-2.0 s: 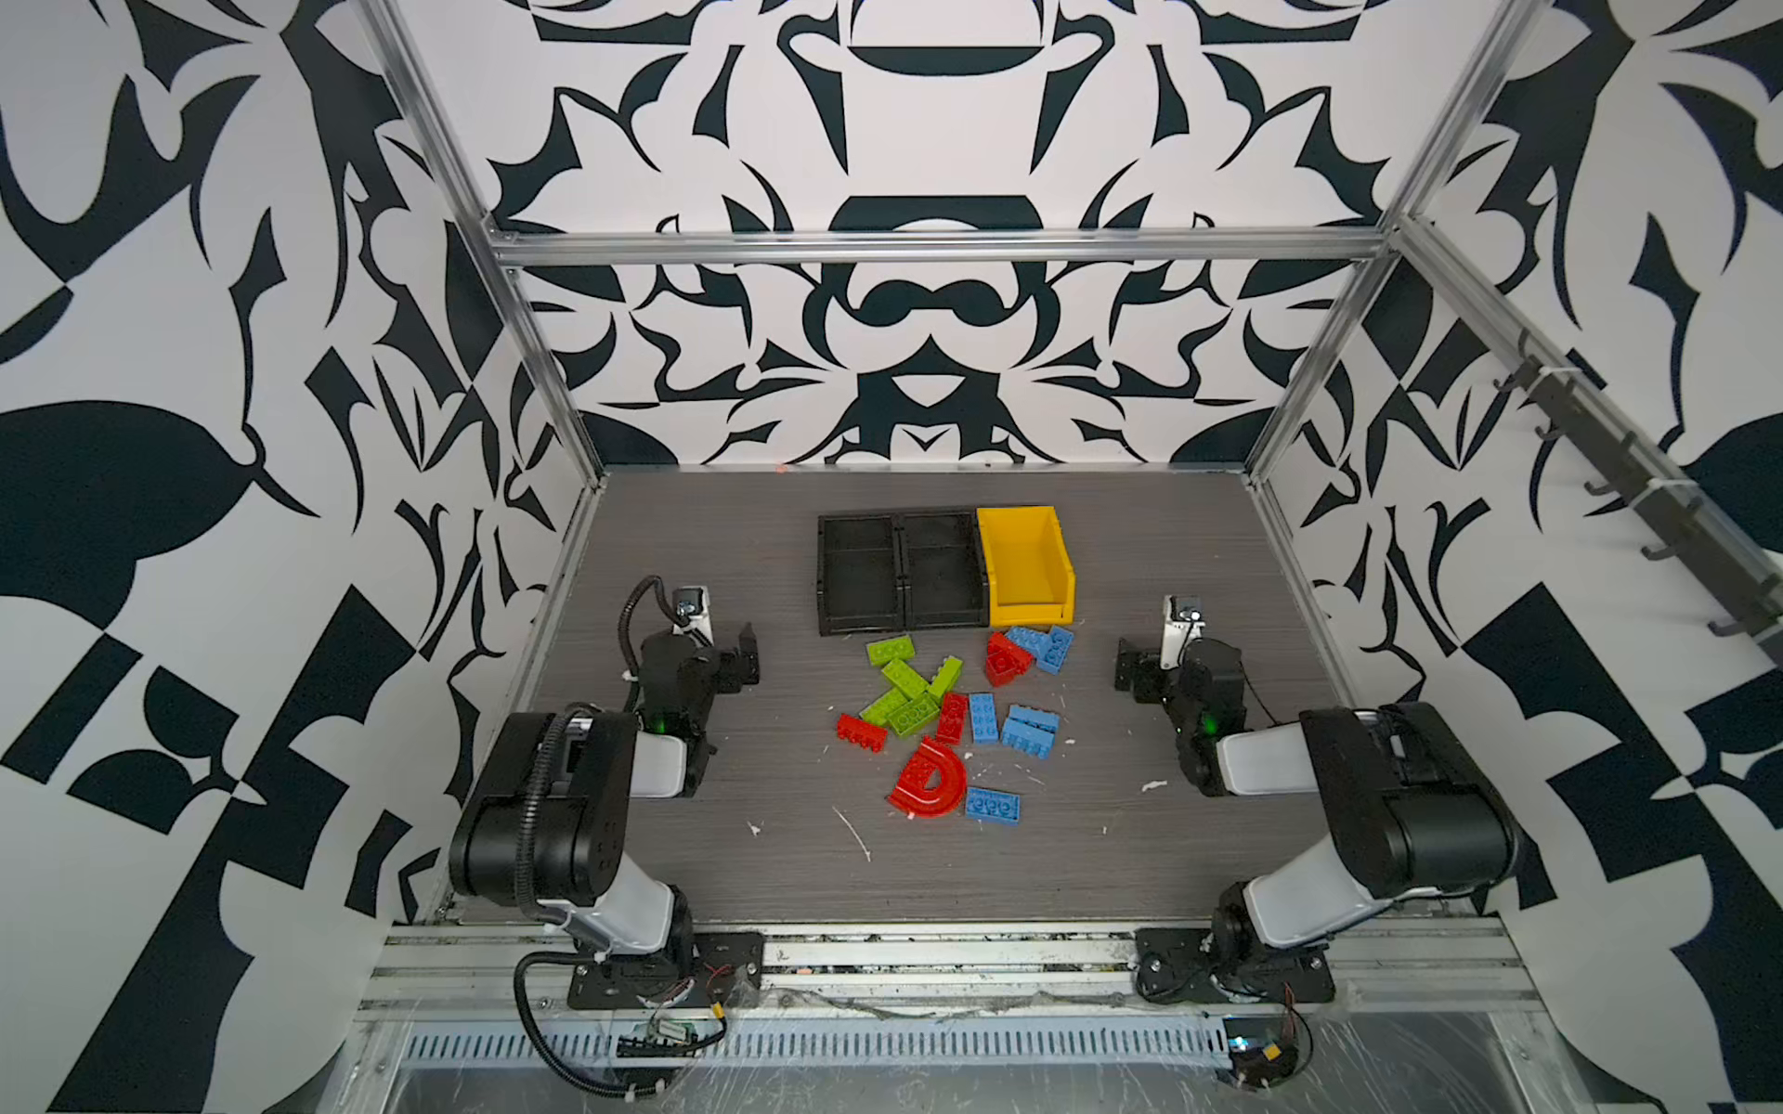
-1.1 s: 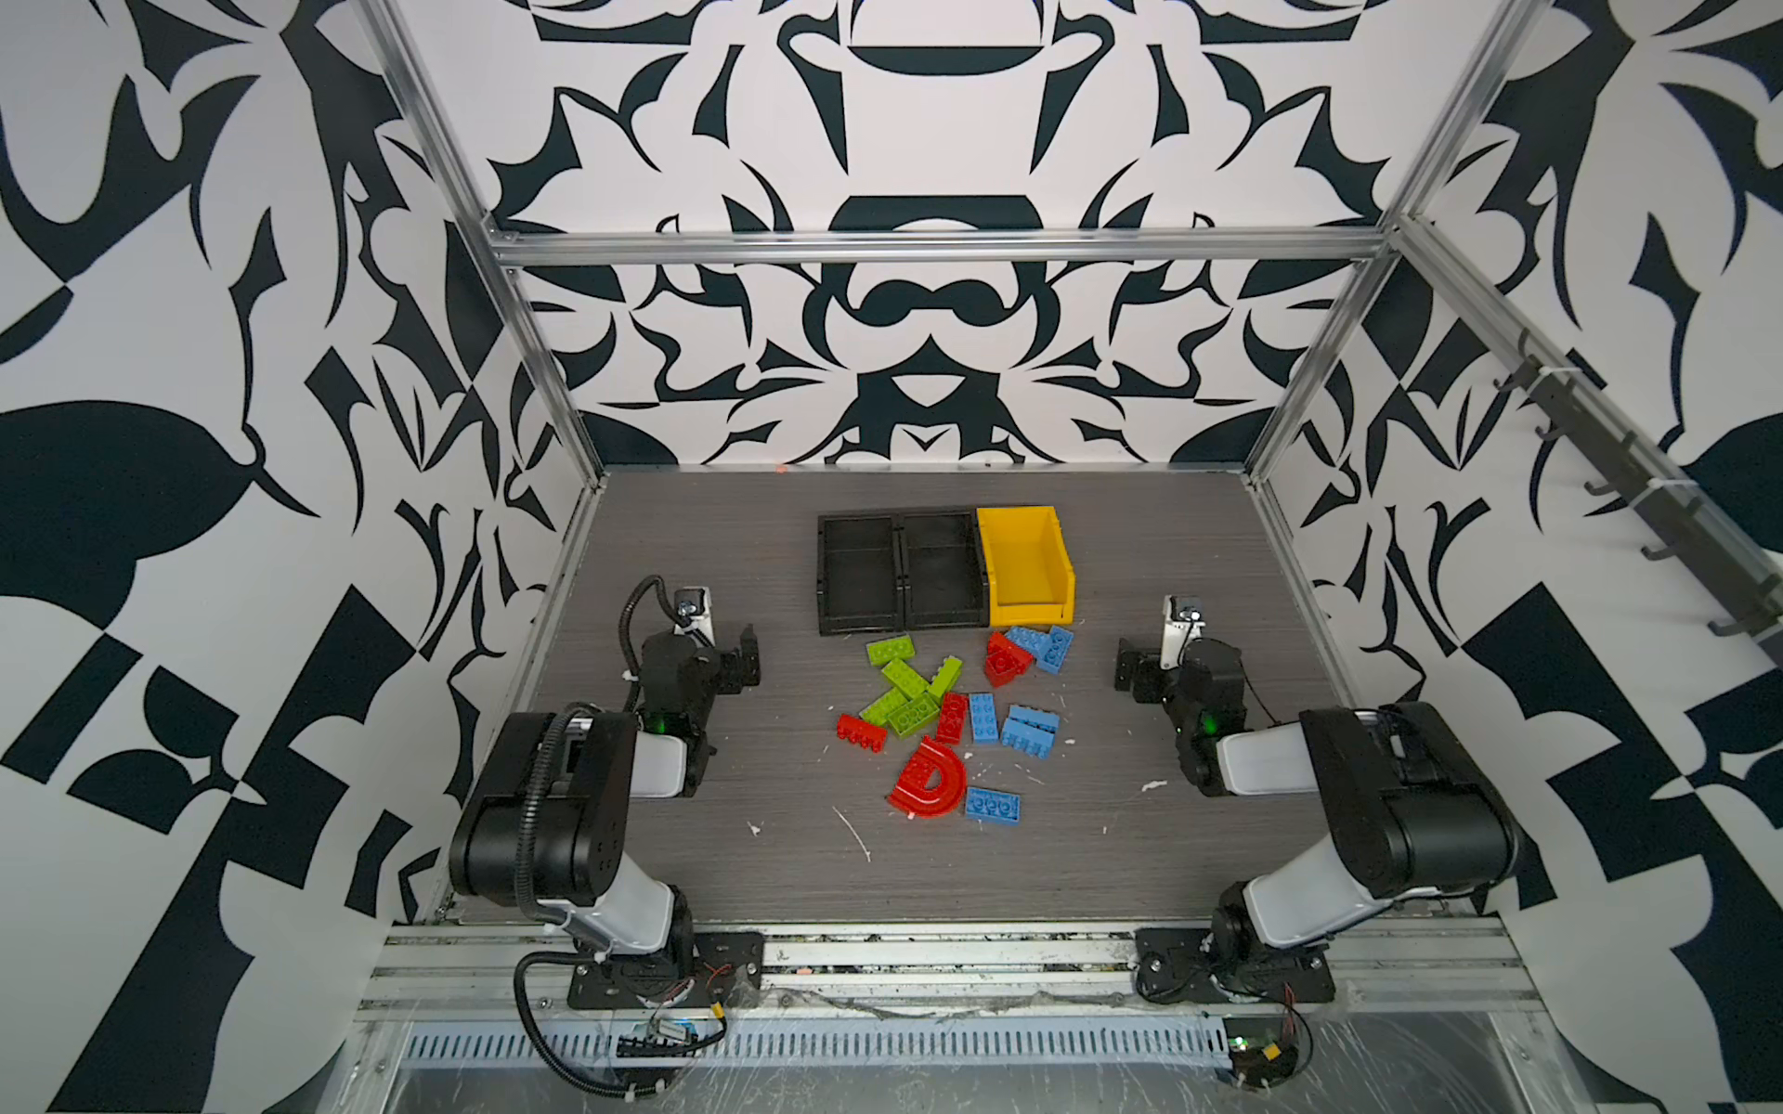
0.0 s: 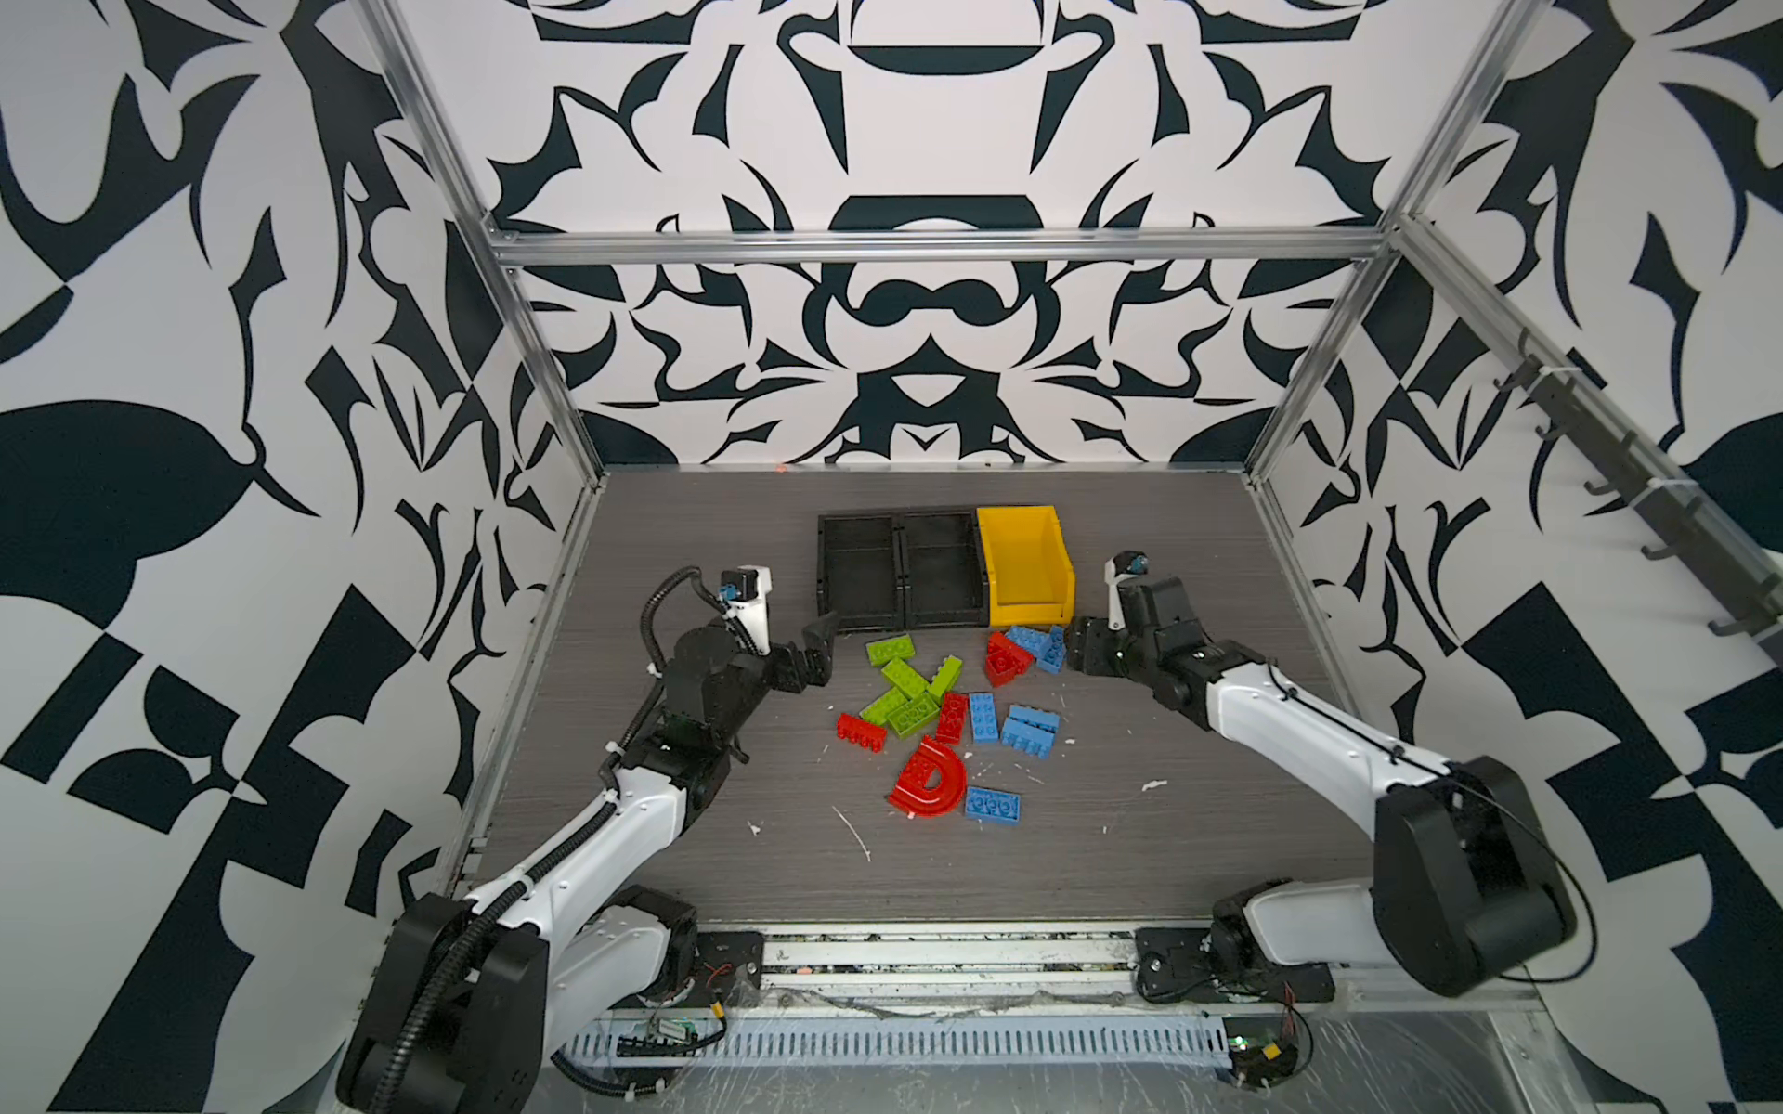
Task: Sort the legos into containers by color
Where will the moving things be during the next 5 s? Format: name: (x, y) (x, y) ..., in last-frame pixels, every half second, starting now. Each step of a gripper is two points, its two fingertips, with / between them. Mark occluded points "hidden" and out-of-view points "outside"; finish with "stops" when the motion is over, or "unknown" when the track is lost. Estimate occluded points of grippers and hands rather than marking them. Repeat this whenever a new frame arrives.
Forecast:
small blue lego brick: (1056, 649) hidden hidden hidden (1073, 660) hidden (1073, 596) (1025, 565) (1014, 579) hidden (1031, 582)
robot's left gripper: (764, 607)/(830, 614) (799, 635)/(861, 645) stops
robot's right gripper: (1068, 636)/(1118, 640) (1041, 650)/(1080, 655) (1053, 661)/(1086, 666) (1061, 647)/(1101, 651) (1063, 664)/(1098, 667) (1069, 660)/(1091, 662) (1064, 605)/(1085, 606) (1014, 568)/(1034, 568) (1002, 563)/(1030, 563) (996, 590)/(1031, 585) (975, 688)/(1010, 677)

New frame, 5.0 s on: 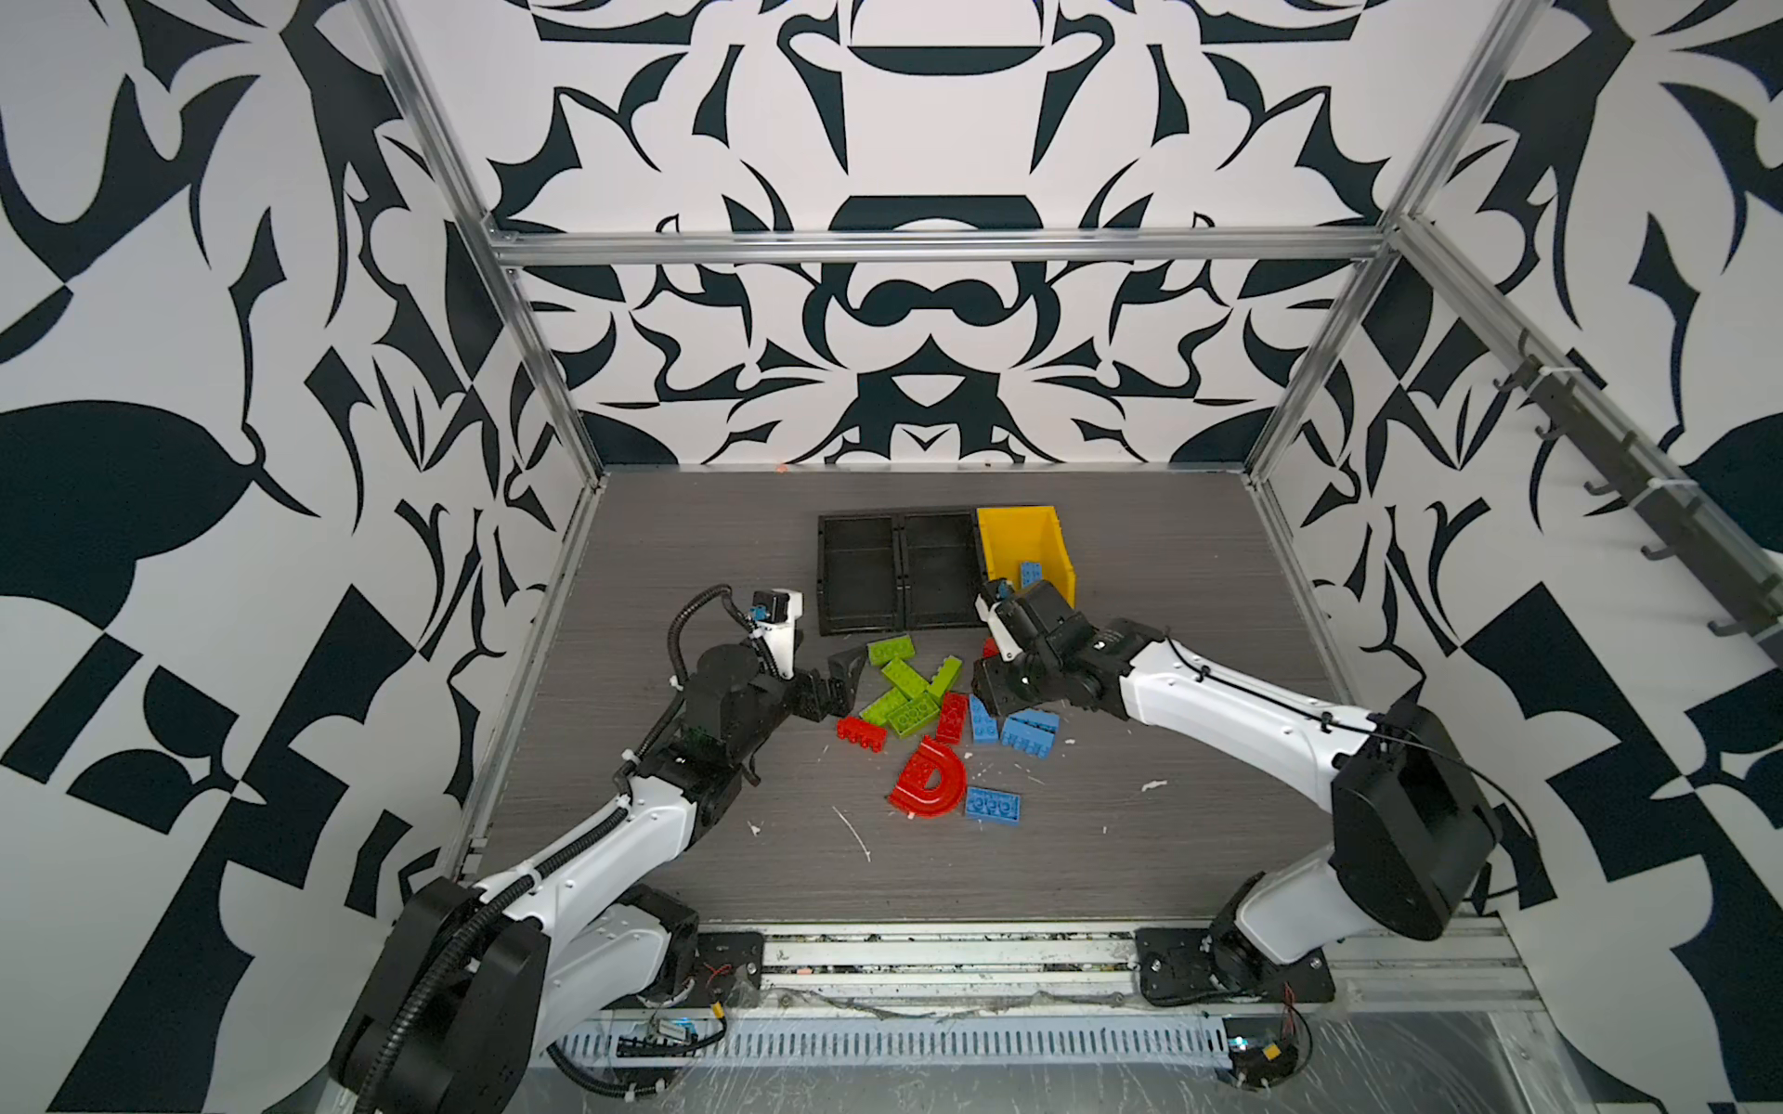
blue lego brick: (984, 719) (984, 719) (984, 719) (989, 716) (1000, 663) (1011, 610) (1019, 569) (1016, 575) stops
robot's right gripper: (975, 688)/(1010, 677) (976, 710)/(1008, 700) (967, 713)/(997, 703) (969, 711)/(991, 704) (967, 673)/(989, 667) (1003, 572)/(1024, 570) (1003, 548)/(1022, 548) (997, 550)/(1028, 550) (968, 626)/(1001, 620) (944, 689)/(977, 681) (936, 716)/(970, 707)

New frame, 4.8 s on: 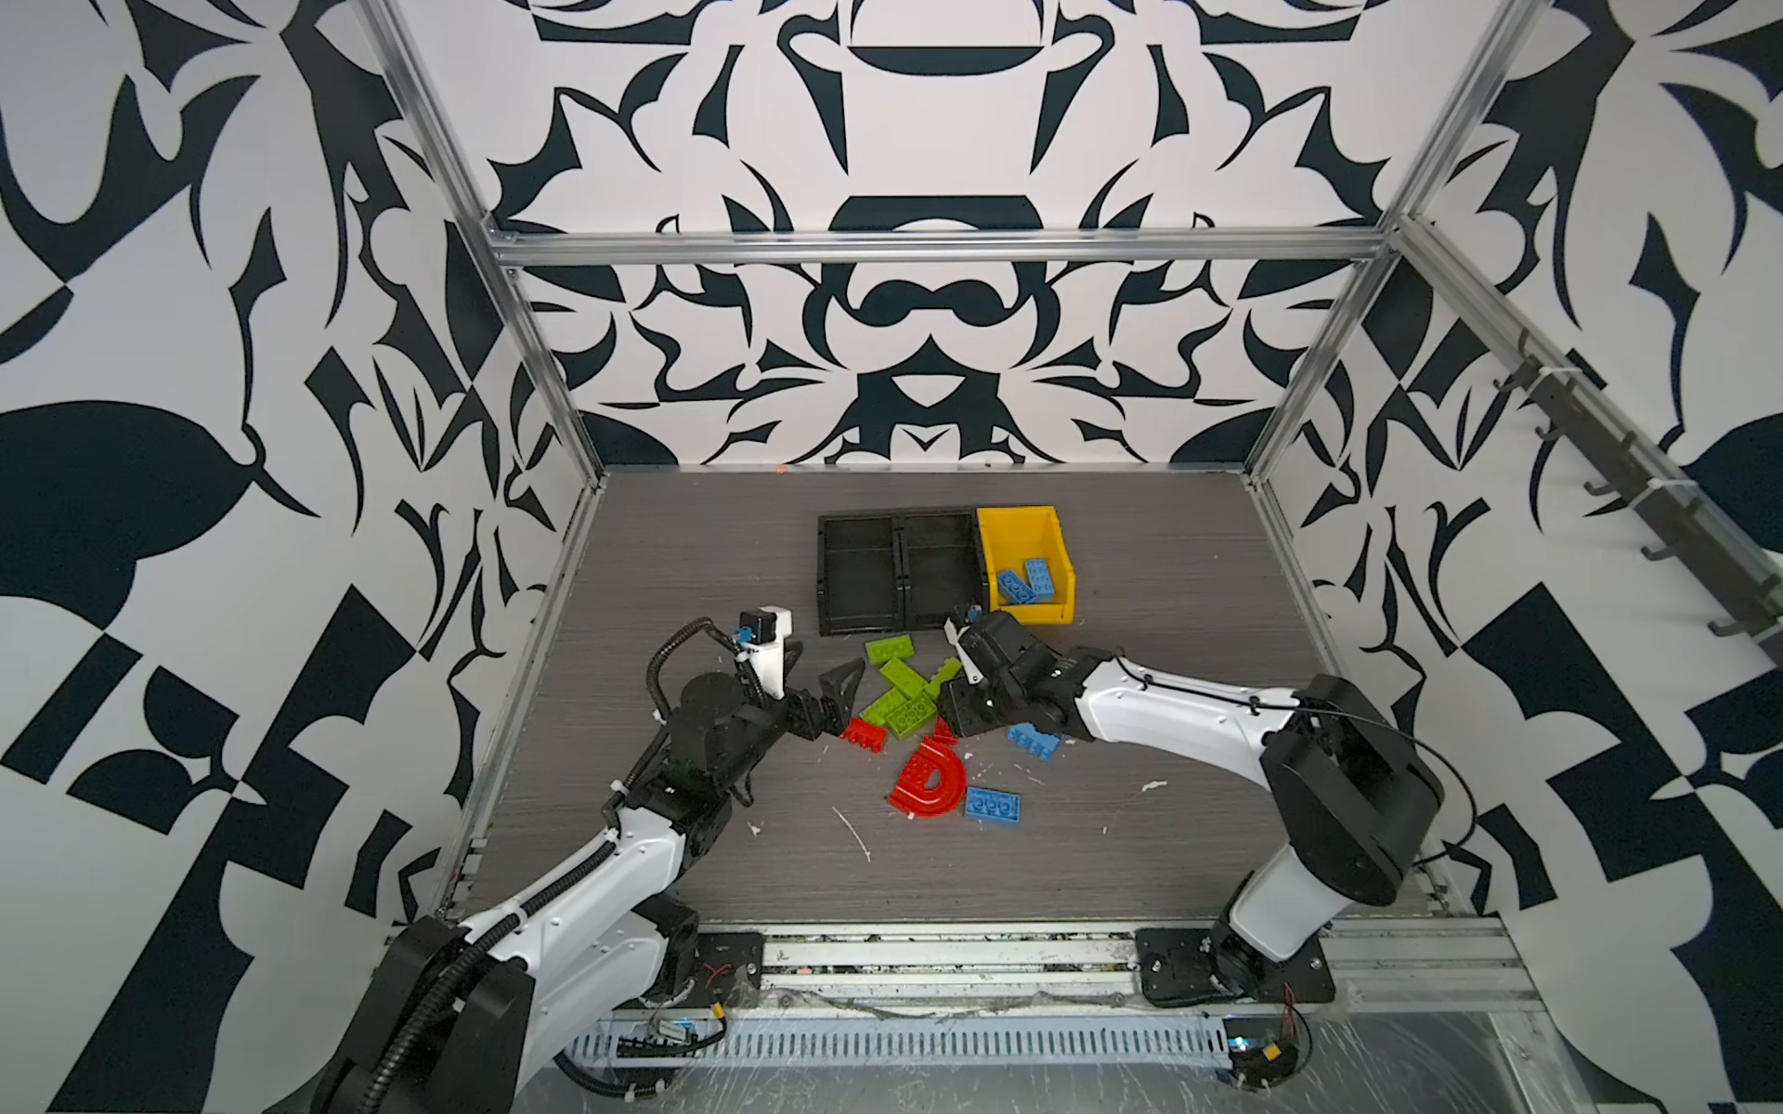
red lego brick: (947, 719) hidden hidden hidden hidden hidden hidden (956, 593) (942, 565) (933, 585) (933, 588)
robot's right gripper: (939, 709)/(972, 700) (931, 722)/(964, 712) (939, 722)/(965, 715) (947, 710)/(968, 705) (947, 711)/(974, 704) (941, 720)/(962, 714) (949, 699)/(964, 694) (948, 598)/(963, 595) (932, 575)/(947, 572) (927, 575)/(956, 570) (929, 659)/(962, 645)

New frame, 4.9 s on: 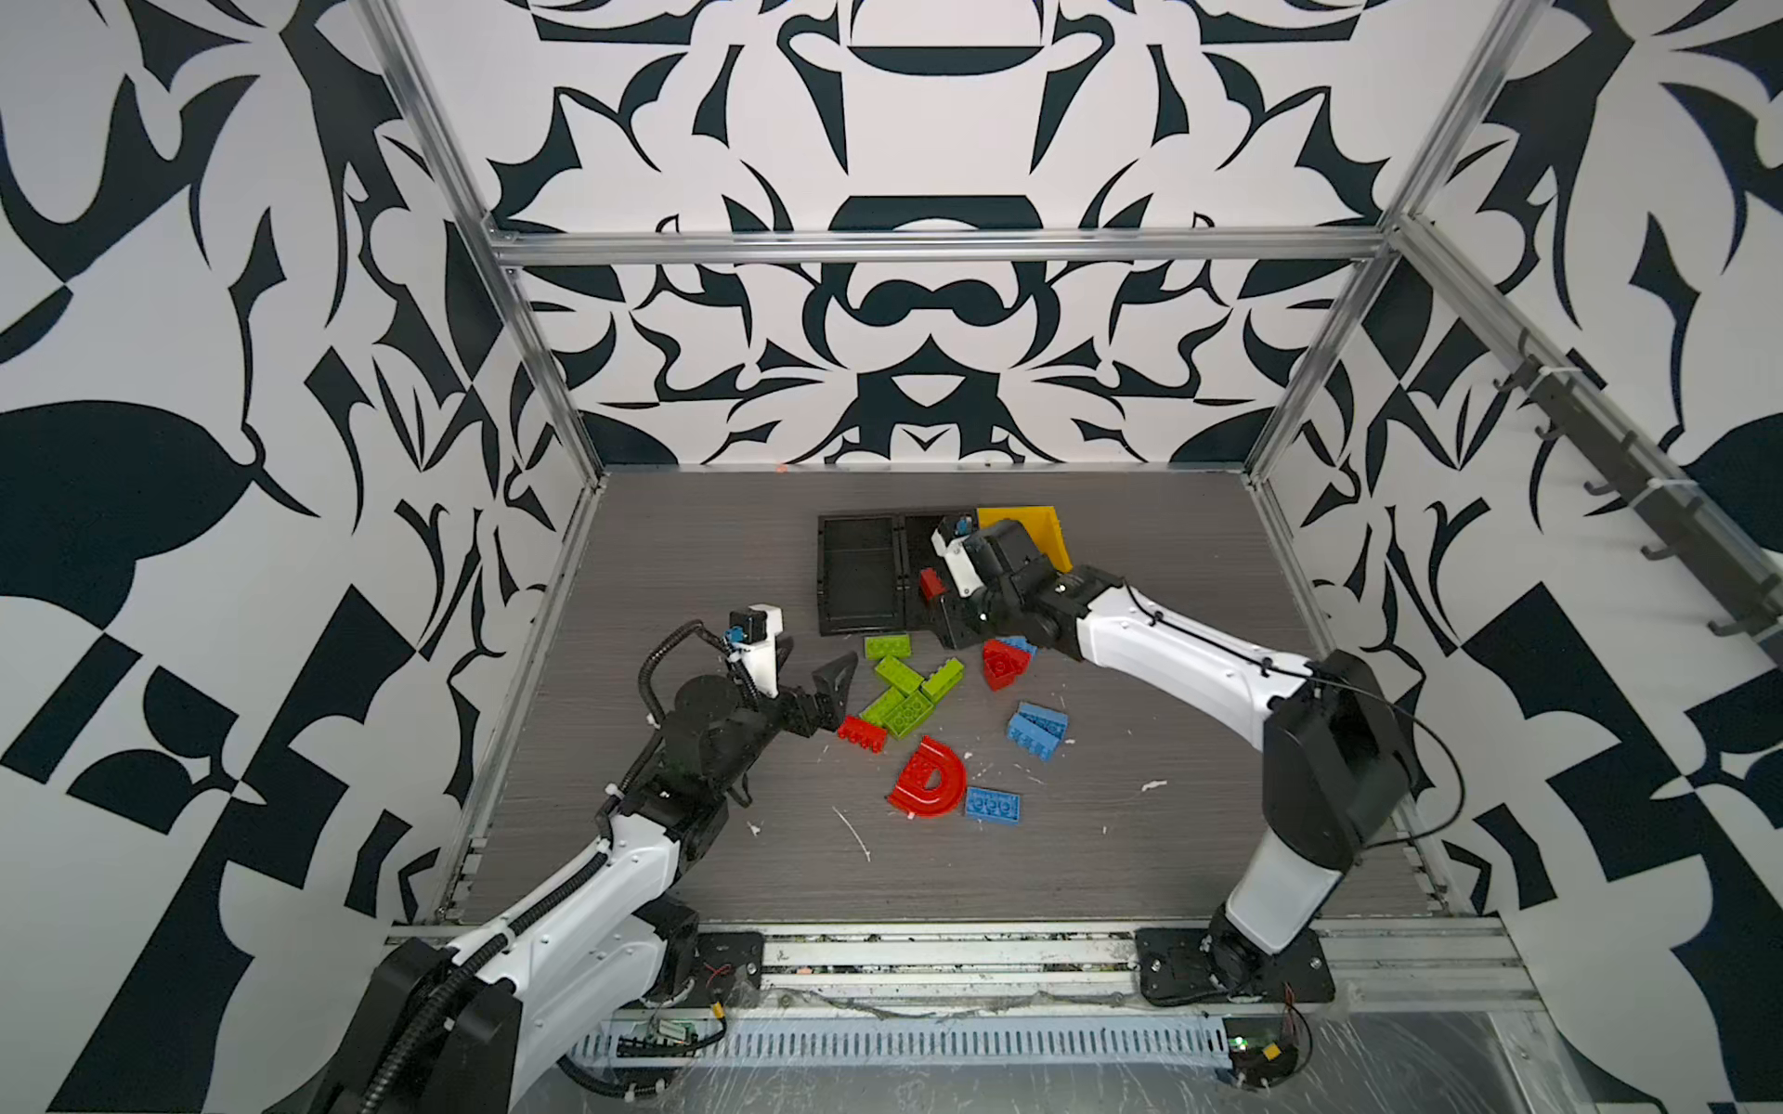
red lego arch: (928, 780) (928, 780) (927, 780) (924, 780) (919, 783) (918, 780) (923, 759) (932, 672) (939, 588) (942, 565) (942, 567)
robot's right gripper: (926, 621)/(959, 610) (945, 738)/(979, 719) (935, 790)/(969, 765) (926, 785)/(958, 763) (929, 779)/(960, 760) (925, 772)/(953, 755) (937, 755)/(958, 744) (948, 680)/(968, 671) (945, 566)/(965, 562) (951, 551)/(977, 548) (950, 547)/(982, 543)

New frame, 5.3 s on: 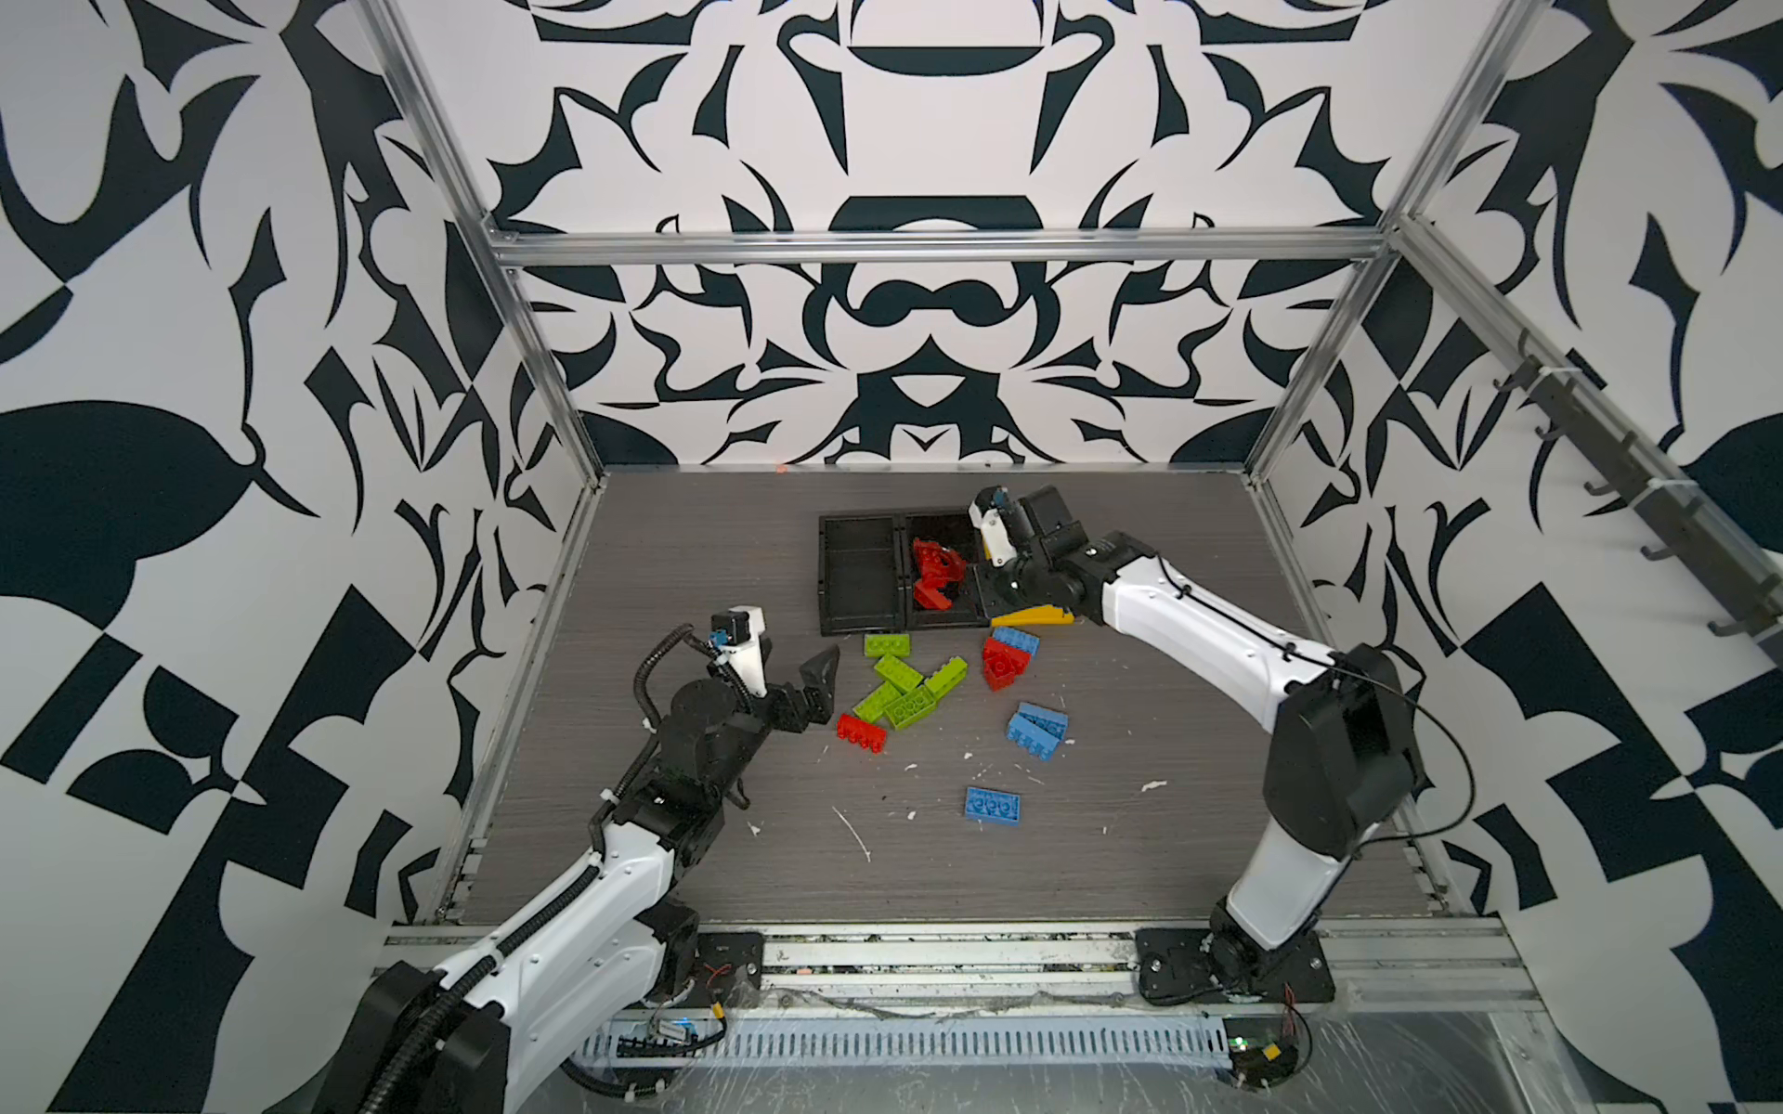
blue lego brick: (992, 805) (992, 805) hidden hidden (997, 805) (1006, 784) (1031, 669) (1042, 576) (1025, 568) stops
robot's right gripper: (960, 594)/(994, 586) (964, 766)/(993, 743) (967, 815)/(995, 785) (967, 816)/(995, 782) (971, 811)/(996, 783) (984, 775)/(1004, 761) (1017, 648)/(1038, 642) (1024, 559)/(1045, 557) (1010, 544)/(1031, 542) (1009, 536)/(1042, 534) (1017, 621)/(1052, 614)

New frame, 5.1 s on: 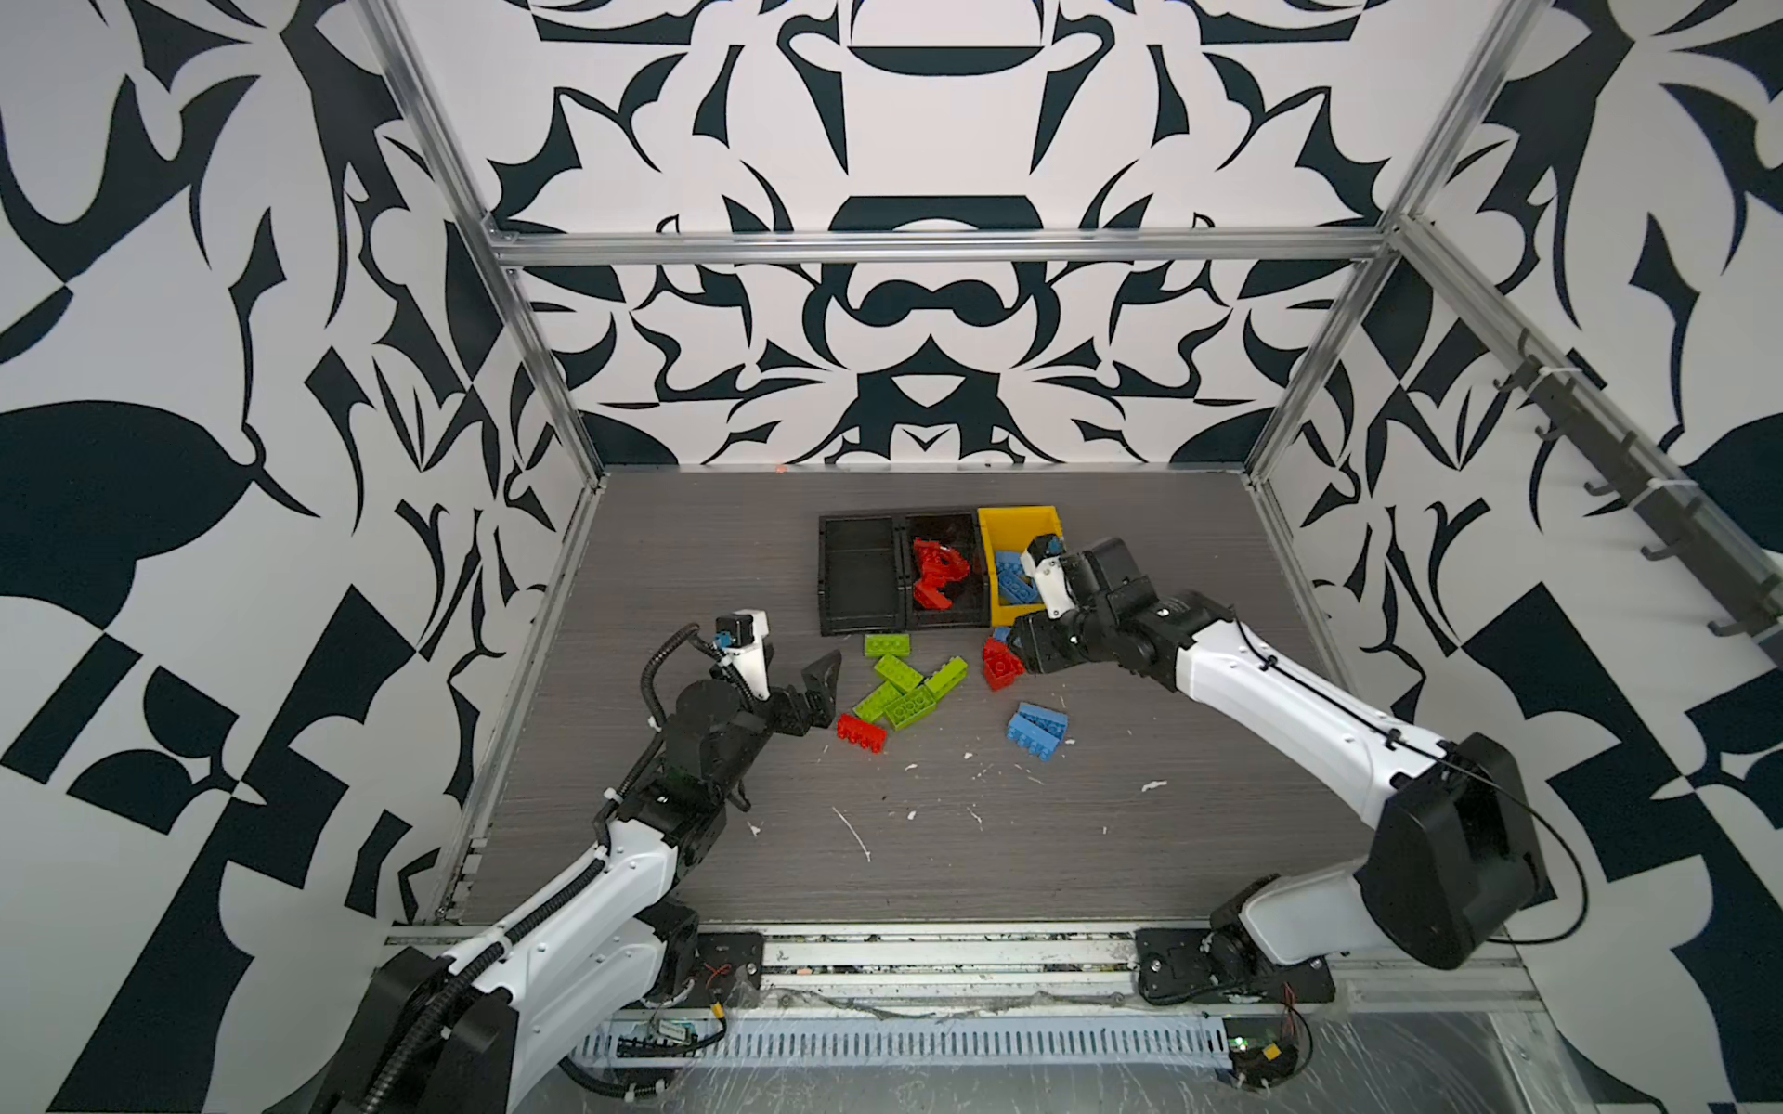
blue lego brick: (1034, 738) (1034, 738) (1034, 738) (1034, 738) hidden (1025, 749) hidden hidden (1035, 564) (1024, 558) (1017, 571)
robot's right gripper: (1008, 644)/(1044, 634) (1021, 715)/(1060, 704) (1012, 735)/(1050, 724) (1006, 739)/(1042, 728) (1007, 747)/(1038, 735) (1008, 743)/(1024, 736) (994, 729)/(1009, 723) (997, 623)/(1012, 620) (1014, 542)/(1029, 540) stops

